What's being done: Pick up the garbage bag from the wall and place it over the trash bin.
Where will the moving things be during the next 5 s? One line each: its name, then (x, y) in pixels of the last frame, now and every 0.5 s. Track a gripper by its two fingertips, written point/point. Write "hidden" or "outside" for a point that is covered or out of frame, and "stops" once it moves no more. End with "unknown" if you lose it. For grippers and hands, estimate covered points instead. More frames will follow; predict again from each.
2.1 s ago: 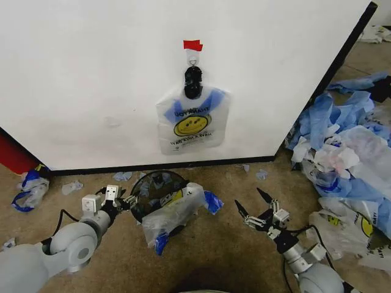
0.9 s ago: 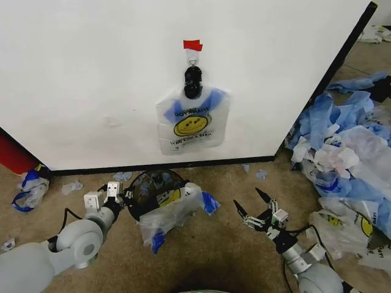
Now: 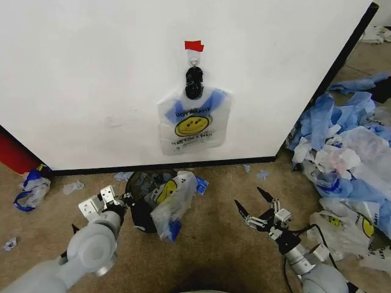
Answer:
black mesh trash bin: (153, 200) (153, 201) (152, 198) (151, 194) (150, 191) (151, 197) (156, 203) (162, 209) stops
translucent smiley bag with blue handles: (175, 201) (175, 201) (175, 199) (175, 197) (175, 194) (174, 197) (178, 201) (184, 206) (184, 210) (184, 214) (182, 214)
robot's left gripper: (132, 194)/(133, 194) (133, 201)/(134, 200) (130, 193)/(131, 193) (123, 186)/(124, 185) (126, 182)/(127, 182) (124, 193)/(125, 193) (128, 201)/(129, 200) (137, 206)/(138, 206) (139, 207)/(139, 206) (135, 210)/(143, 204) (120, 205)/(140, 195)

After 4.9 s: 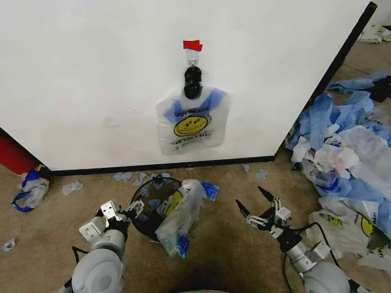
robot's left gripper: (122, 206)/(141, 196) (112, 194)/(134, 185) (112, 191)/(133, 183) (109, 193)/(131, 185) (109, 194)/(131, 186) (108, 195)/(130, 187) (108, 195)/(129, 187) (110, 195)/(131, 187) (110, 194)/(131, 187) stops
robot's right gripper: (258, 188)/(239, 200) (255, 195)/(236, 205) (237, 213)/(221, 217) (221, 208)/(206, 211) (214, 207)/(199, 211) (209, 205)/(194, 209) (202, 206)/(187, 209) (202, 206)/(189, 209) (199, 210)/(187, 211) stops

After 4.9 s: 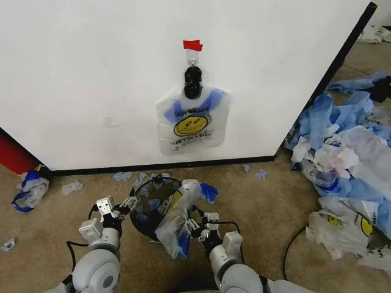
black mesh trash bin: (161, 210) (161, 210) (161, 210) (162, 214) (163, 217) (166, 218) (175, 206) (172, 204) (165, 207) stops
translucent smiley bag with blue handles: (180, 215) (180, 215) (179, 215) (181, 214) (183, 213) (187, 209) (195, 199) (193, 196) (187, 198) stops
robot's left gripper: (113, 196)/(133, 189) (113, 196)/(132, 189) (113, 196)/(131, 189) (114, 196)/(132, 189) (114, 196)/(132, 190) (115, 189)/(133, 183) (137, 174)/(154, 168) (164, 183)/(180, 179) (170, 193)/(184, 190) (176, 189)/(190, 186) (178, 193)/(191, 190)
robot's right gripper: (197, 211)/(185, 211) (194, 211)/(182, 211) (192, 210)/(182, 210) (190, 211)/(183, 212) (187, 211)/(187, 212) (198, 204)/(198, 204) (205, 192)/(205, 192) (202, 192)/(202, 192) (191, 194)/(191, 194) (191, 197)/(191, 197) (193, 197)/(193, 197)

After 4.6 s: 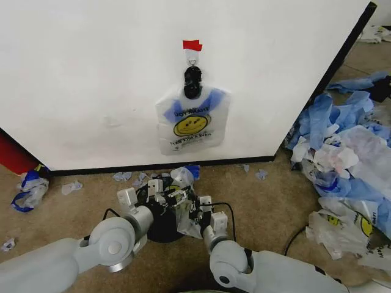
black mesh trash bin: (166, 209) (166, 210) (167, 210) (168, 210) (169, 210) (172, 205) (176, 203) (183, 200) (187, 198) (190, 197) (192, 195)
robot's left gripper: (176, 190)/(190, 187) (178, 193)/(192, 191) (180, 196)/(192, 194) (184, 195)/(186, 195) (179, 191)/(179, 191) (168, 195)/(168, 195) (161, 191)/(162, 191) (158, 193)/(158, 193) (154, 193)/(154, 193) (149, 193)/(150, 193) (152, 195)/(152, 195)
robot's right gripper: (192, 197)/(192, 197) (193, 197)/(193, 197) (194, 197)/(193, 197) (194, 196)/(194, 196) (196, 196)/(196, 196) (199, 191)/(198, 191) (202, 189)/(202, 189) (211, 187)/(211, 187) (215, 186)/(215, 186) (219, 184)/(218, 184) (219, 183)/(218, 183)

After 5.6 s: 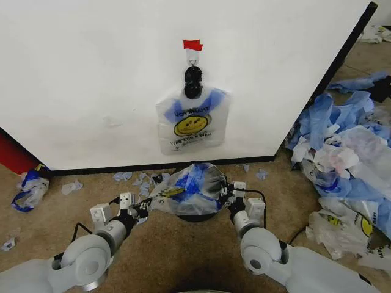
robot's left gripper: (152, 199)/(152, 199) (149, 199)/(149, 199) (146, 202)/(146, 202) (146, 198)/(146, 198) (157, 195)/(157, 195) (157, 189)/(158, 189) (146, 200)/(160, 198) (140, 205)/(161, 202) (142, 195)/(163, 194) (148, 181)/(169, 183) (155, 177)/(174, 189)
robot's right gripper: (222, 181)/(222, 181) (223, 182)/(223, 182) (227, 182)/(226, 182) (227, 182)/(226, 182) (223, 182)/(223, 182) (223, 182)/(223, 182) (222, 183)/(222, 183) (220, 184)/(220, 184) (221, 185)/(221, 185) (221, 186)/(221, 186) (217, 189)/(217, 189)

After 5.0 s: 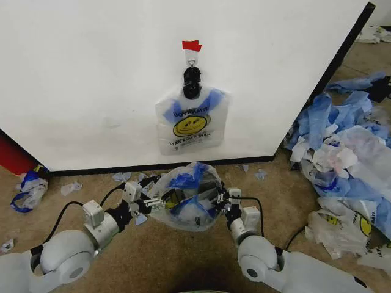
black mesh trash bin: (192, 198) (180, 197) (175, 204) (175, 197) (177, 193) (178, 193) (173, 197) (173, 198) (173, 198) stops
translucent smiley bag with blue handles: (185, 197) (173, 197) (167, 207) (166, 198) (166, 195) (169, 195) (164, 200) (163, 201) (162, 201) (162, 199) (164, 198)
robot's left gripper: (155, 177)/(174, 189) (156, 177)/(173, 193) (155, 182)/(172, 196) (152, 174)/(169, 188) (151, 166)/(168, 180) (159, 176)/(176, 192) (154, 178)/(169, 195) (159, 191)/(165, 217) (144, 172)/(154, 194) (147, 167)/(160, 186) (150, 170)/(161, 185)
robot's right gripper: (217, 189)/(217, 189) (203, 189)/(202, 189) (199, 194)/(198, 194) (199, 188)/(198, 188) (200, 185)/(200, 185) (202, 185)/(201, 185) (196, 188)/(196, 188) (195, 189)/(195, 189) (196, 188)/(196, 188) (197, 186)/(197, 186) (198, 185)/(198, 185)

